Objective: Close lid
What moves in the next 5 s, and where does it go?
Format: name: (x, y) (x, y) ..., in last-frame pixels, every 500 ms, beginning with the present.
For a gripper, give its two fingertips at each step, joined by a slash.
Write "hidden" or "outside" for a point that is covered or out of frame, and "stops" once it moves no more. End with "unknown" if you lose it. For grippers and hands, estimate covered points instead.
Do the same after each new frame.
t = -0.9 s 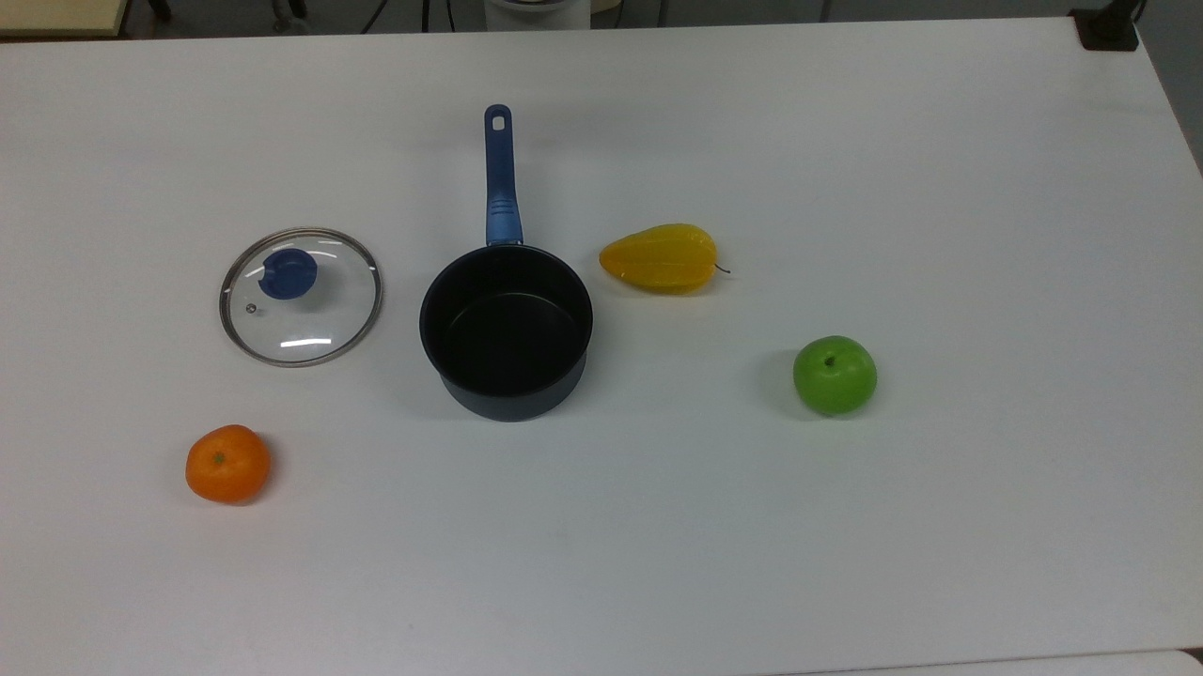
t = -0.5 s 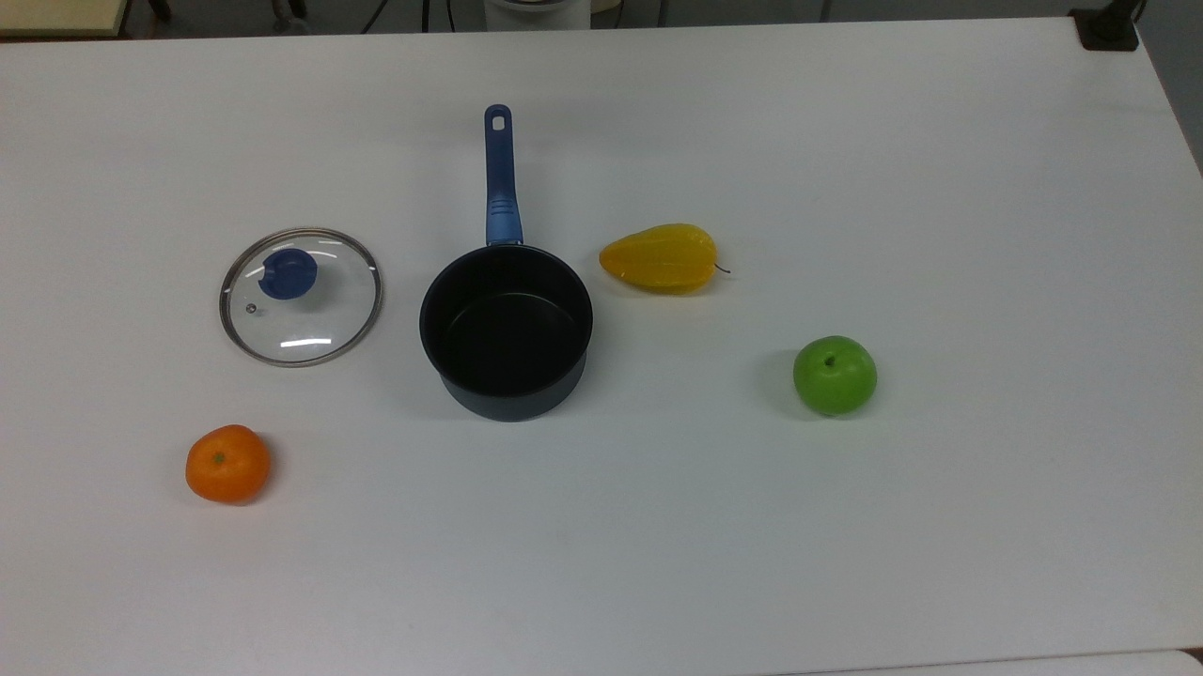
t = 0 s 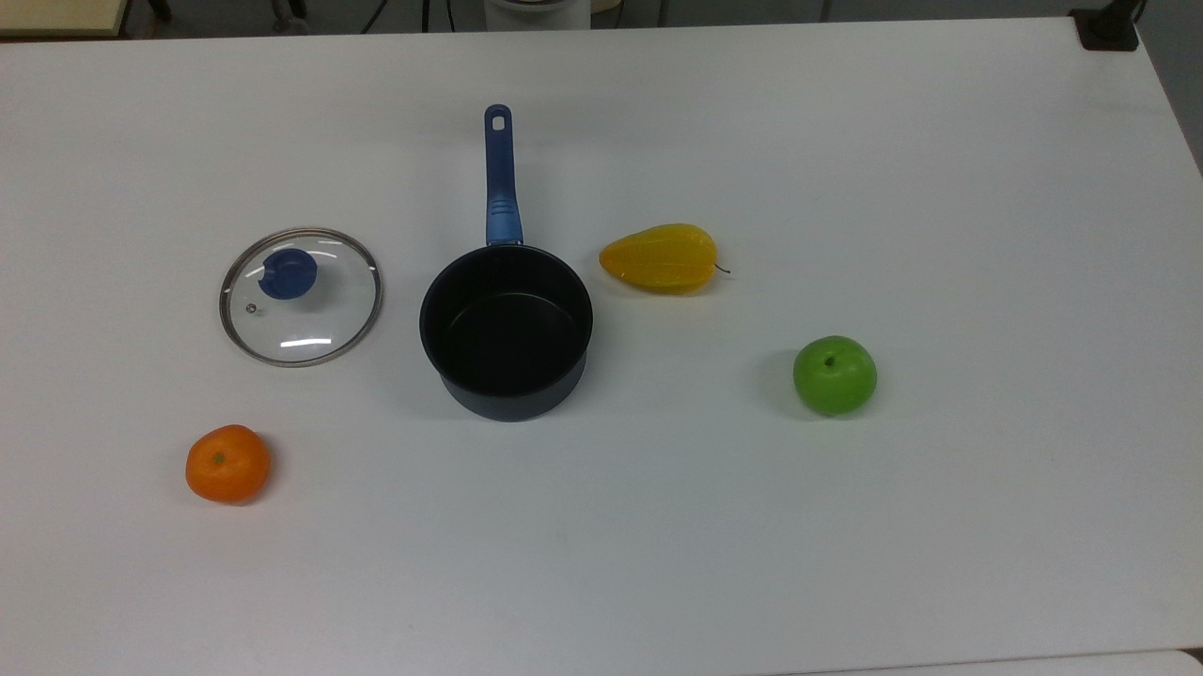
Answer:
glass lid with blue knob: (301, 297) (301, 297) (301, 297) (301, 297) (301, 297) (301, 297) (300, 297) (298, 298) (294, 299) (276, 278) (294, 251)
gripper: outside outside (131, 13)/(230, 19) (116, 97)/(208, 106) (195, 229)/(283, 235) (245, 261)/(326, 260) (246, 268)/(322, 267) (256, 273)/(323, 272) (263, 275)/(317, 274) (238, 251)/(293, 251) (241, 213)/(301, 215)

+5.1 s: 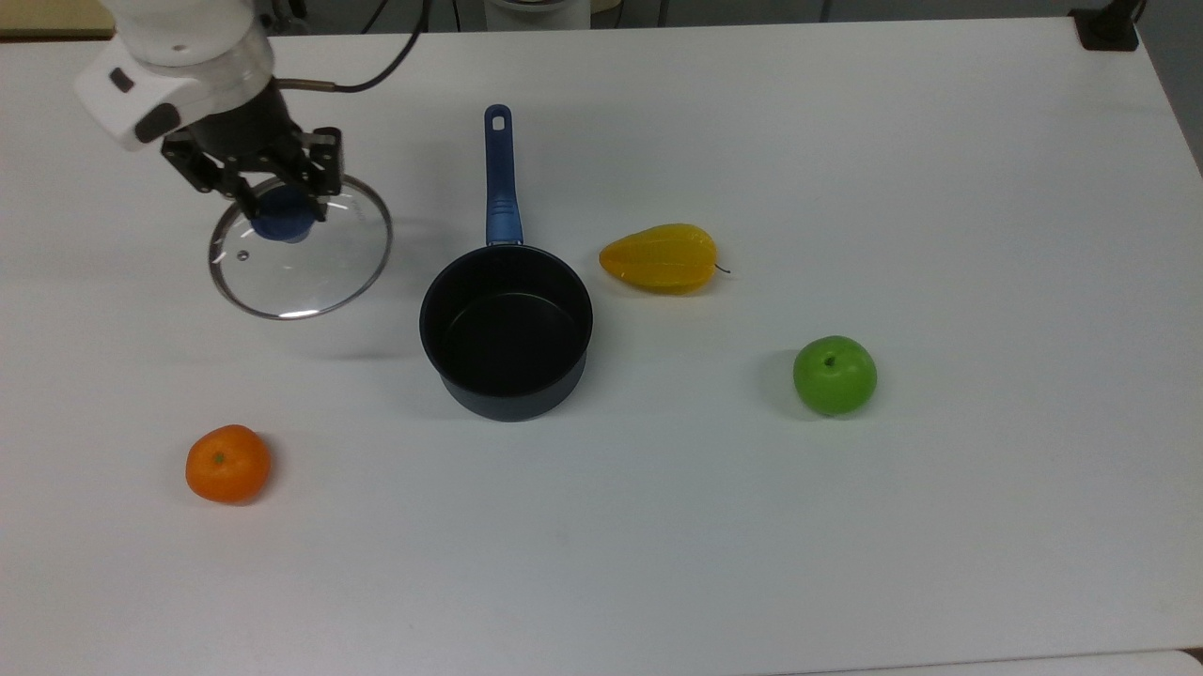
glass lid with blue knob: (301, 246) (430, 263) (494, 275) (504, 302) (503, 310) (503, 314) (510, 319) stops
gripper: (258, 212)/(319, 213) (392, 226)/(454, 226) (458, 238)/(518, 237) (472, 270)/(531, 270) (472, 275)/(531, 276) (470, 280)/(529, 281) (481, 288)/(540, 288) (481, 289)/(547, 290) (425, 247)/(522, 254) (327, 89)/(426, 99) (331, 73)/(429, 83)

